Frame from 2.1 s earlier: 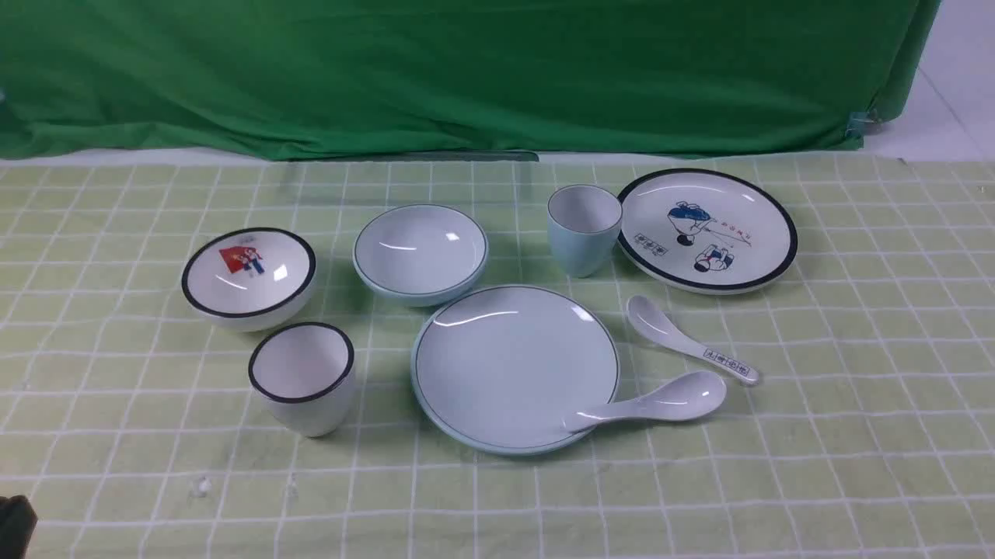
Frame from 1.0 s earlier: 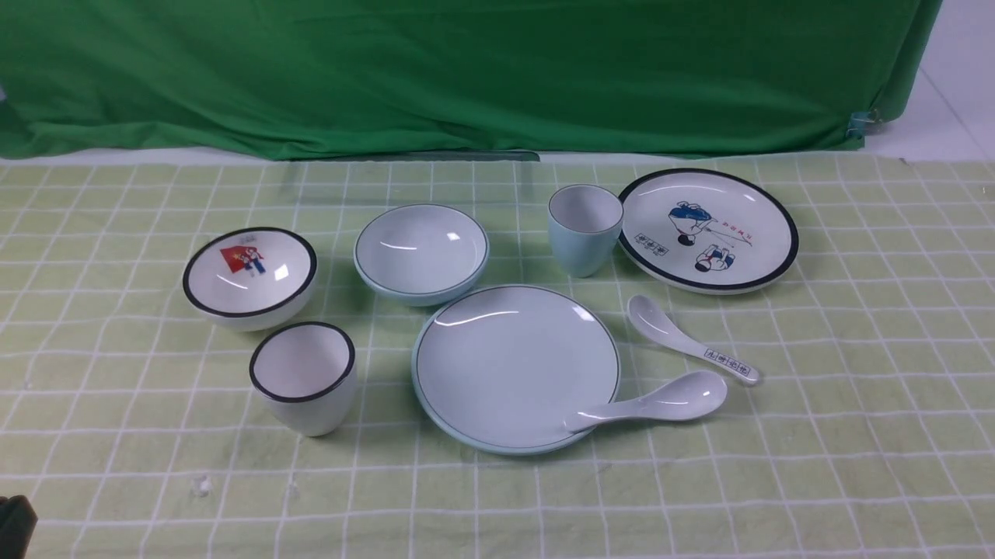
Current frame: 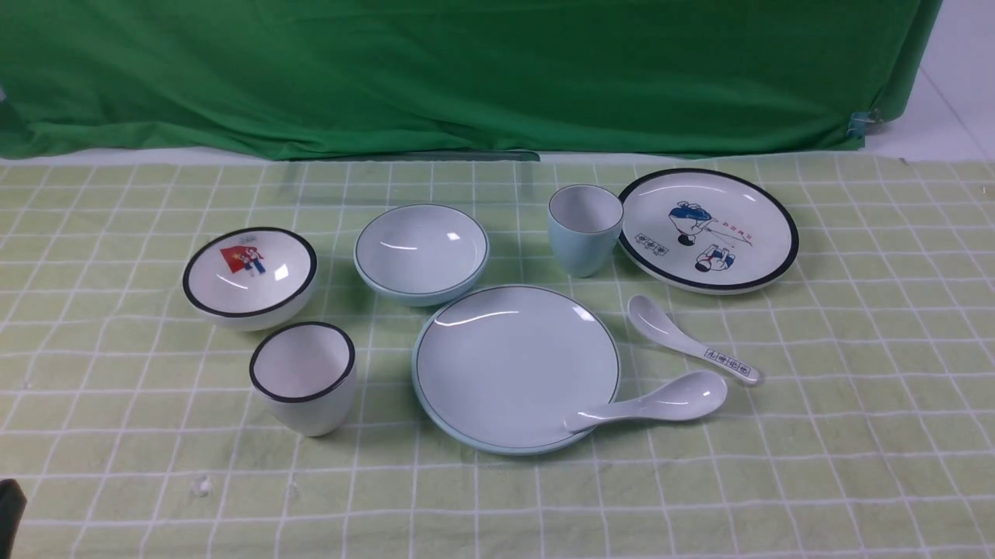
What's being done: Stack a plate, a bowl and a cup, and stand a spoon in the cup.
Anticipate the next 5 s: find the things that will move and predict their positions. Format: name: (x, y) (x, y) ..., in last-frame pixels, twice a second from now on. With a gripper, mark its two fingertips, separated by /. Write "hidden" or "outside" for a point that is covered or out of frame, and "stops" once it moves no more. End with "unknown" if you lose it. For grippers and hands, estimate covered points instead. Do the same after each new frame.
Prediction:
pale blue bowl: (421, 255) (421, 255) (421, 255) (421, 255) (421, 255) (421, 255) (421, 255) (421, 255) (421, 255) (455, 268) (524, 306)
robot's left gripper: (5, 499)/(6, 499) outside outside outside outside outside (119, 255)/(119, 255) (329, 208)/(359, 215) (363, 229)/(412, 241) (390, 241)/(391, 241) (470, 274)/(470, 274)
robot's right gripper: outside outside outside outside outside outside (876, 413)/(880, 411) (730, 408)/(747, 398) (716, 394)/(740, 380) (713, 387)/(738, 375) (709, 378)/(734, 367)

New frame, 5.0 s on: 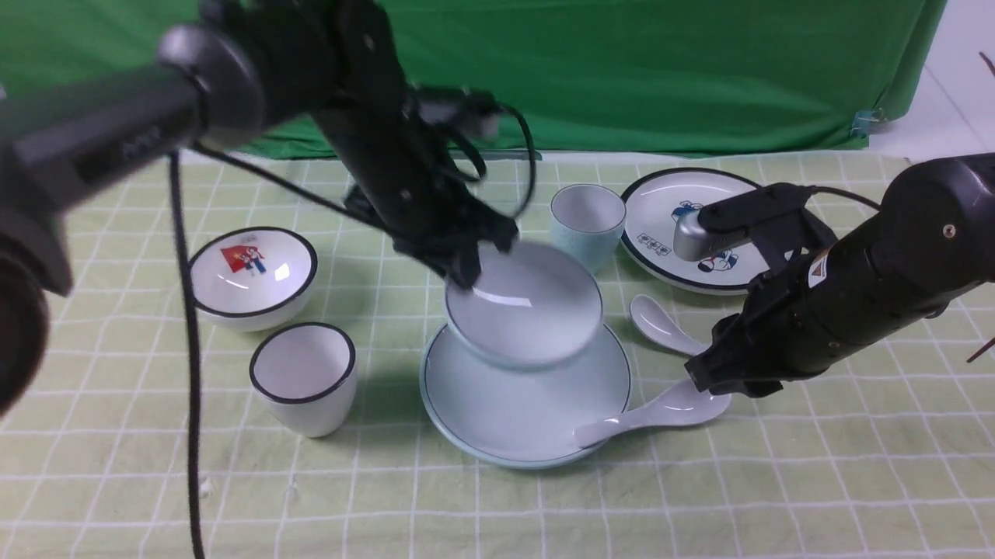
pale blue bowl: (524, 306) (535, 365) (535, 365) (535, 365) (535, 365) (534, 365) (531, 366) (530, 366) (530, 366) (524, 360) (520, 357)
pale blue cup: (585, 230) (585, 230) (585, 230) (586, 227) (577, 235) (519, 319) (530, 349) (535, 360) (535, 360) (530, 352) (526, 348)
plain pale ceramic spoon: (661, 408) (661, 408) (661, 408) (661, 408) (661, 408) (661, 408) (661, 408) (661, 408) (661, 408) (674, 407) (628, 324)
robot's left gripper: (470, 274)/(470, 274) (476, 334)/(495, 342) (374, 89)/(415, 108) outside outside outside/(30, 414) (11, 420)/(42, 420) (13, 421)/(46, 421) (20, 418)/(52, 418) (20, 408)/(52, 409) (20, 407)/(52, 408)
robot's right gripper: (709, 378)/(734, 367) (711, 382)/(735, 371) (634, 235)/(669, 219) (592, 191)/(630, 179) (624, 160)/(629, 158) (542, 301)/(548, 297) (540, 323)/(564, 300) (575, 303)/(610, 261) (666, 438)/(668, 378) (644, 423)/(644, 400) (681, 390)/(679, 366)

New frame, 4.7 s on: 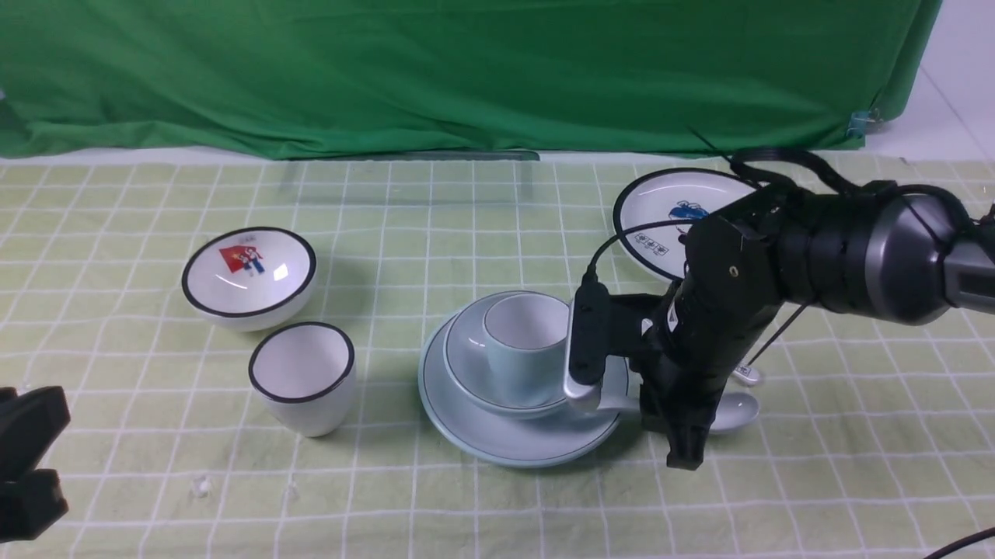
plain pale ceramic spoon: (682, 407) (592, 269) (494, 266) (499, 290) (499, 301) stops
robot's right gripper: (651, 425)/(651, 403) (566, 272)/(578, 251) (469, 259)/(489, 248) (460, 279)/(490, 254) (523, 331)/(524, 330) (529, 324)/(529, 323) outside outside outside outside outside

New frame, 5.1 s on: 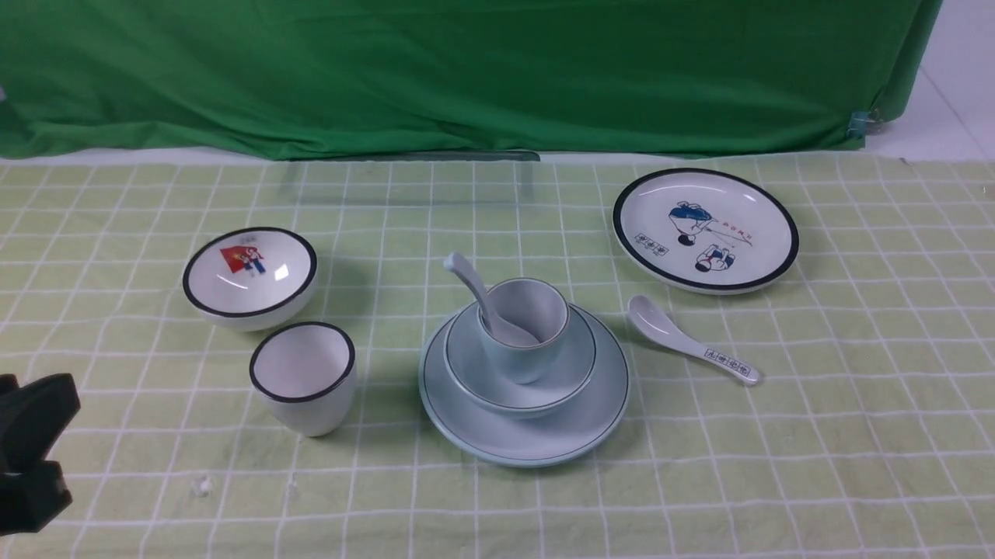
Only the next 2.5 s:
robot's left gripper: (20, 393)/(62, 395) (4, 393)/(48, 395) (14, 502)/(56, 504) (50, 521)/(51, 522) stops

